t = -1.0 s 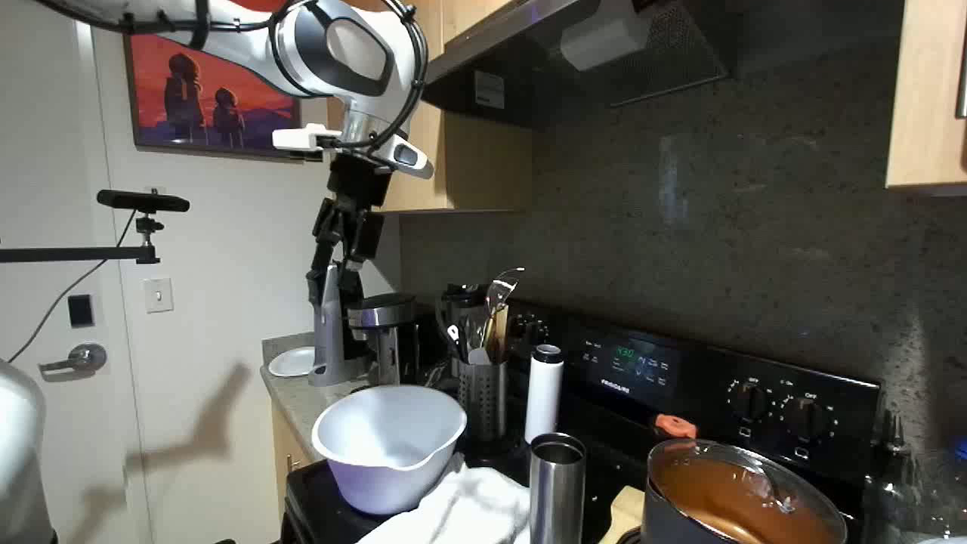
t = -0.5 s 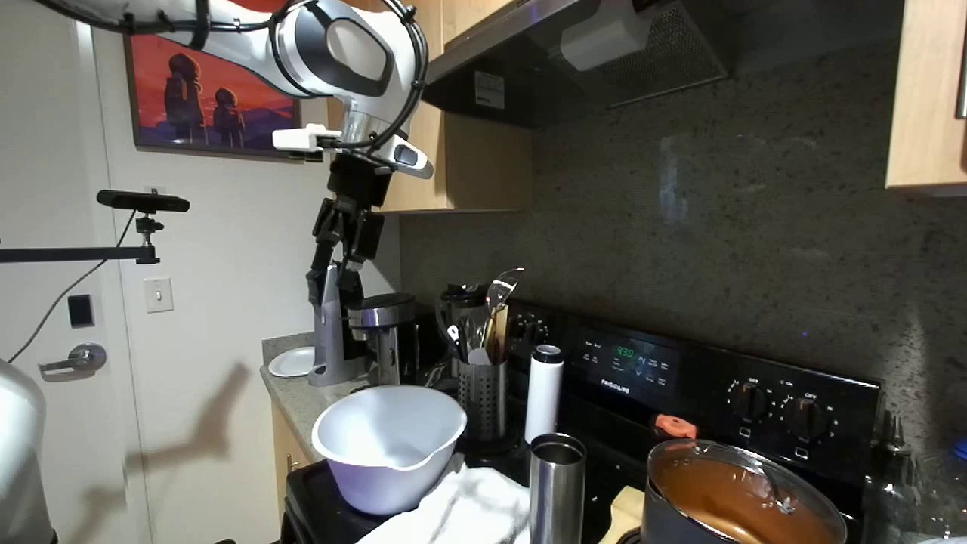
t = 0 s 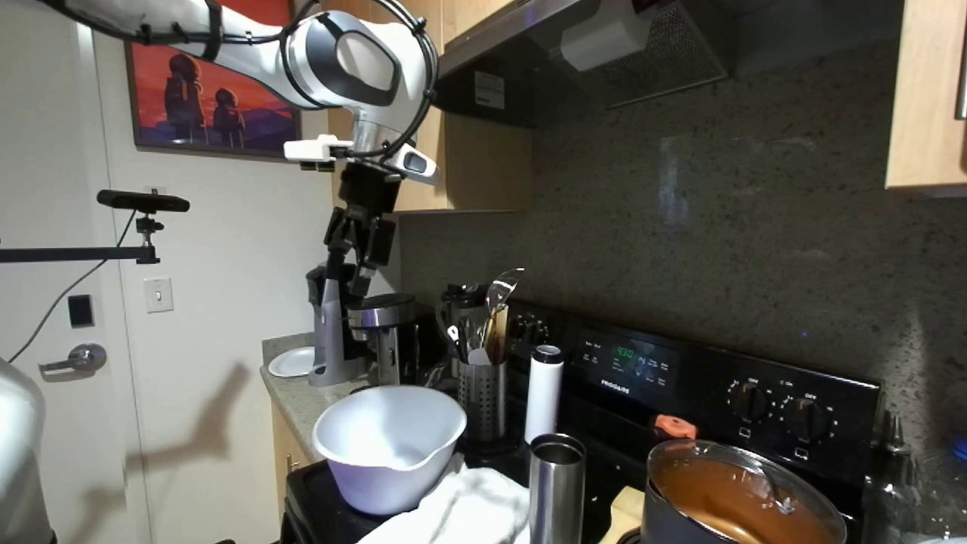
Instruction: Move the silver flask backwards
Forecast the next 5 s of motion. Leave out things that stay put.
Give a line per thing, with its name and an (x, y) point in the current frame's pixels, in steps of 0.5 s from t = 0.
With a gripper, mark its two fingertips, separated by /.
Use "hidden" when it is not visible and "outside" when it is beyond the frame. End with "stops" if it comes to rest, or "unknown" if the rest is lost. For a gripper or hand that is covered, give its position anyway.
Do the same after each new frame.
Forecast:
silver flask: (556, 500) (556, 500) (556, 500) (556, 500) (556, 500) (556, 500) (556, 500) (556, 502) (553, 503) (555, 454) (560, 412)
gripper: (362, 294)/(336, 279) (462, 323)/(430, 314) (546, 343)/(511, 338) (565, 375)/(527, 369) (567, 394)/(529, 385) (559, 446)/(521, 431) (558, 466)/(520, 447) (545, 474)/(523, 462) (537, 469)/(533, 466) (545, 426)/(543, 424) (539, 334)/(536, 333)

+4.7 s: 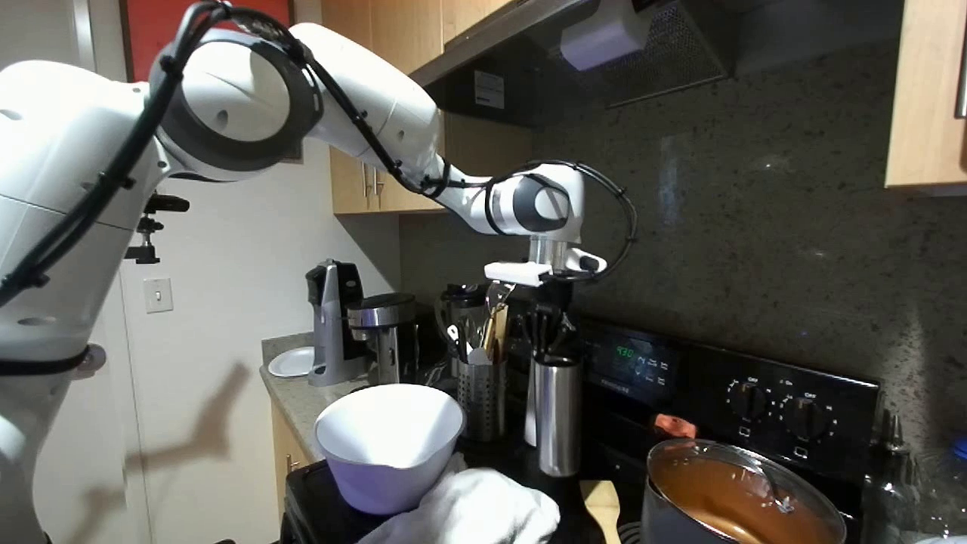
silver flask: (558, 416) (562, 409) (567, 403) (571, 403) (573, 417) (576, 431) stops
gripper: (545, 376)/(543, 375) (536, 329)/(534, 328) (551, 352)/(549, 351) (556, 373)/(554, 371) (560, 381)/(558, 380) (562, 397)/(560, 395) (565, 397)/(555, 391) (574, 385)/(552, 370) (566, 329)/(540, 319) (535, 278)/(505, 273) (507, 306)/(474, 309)

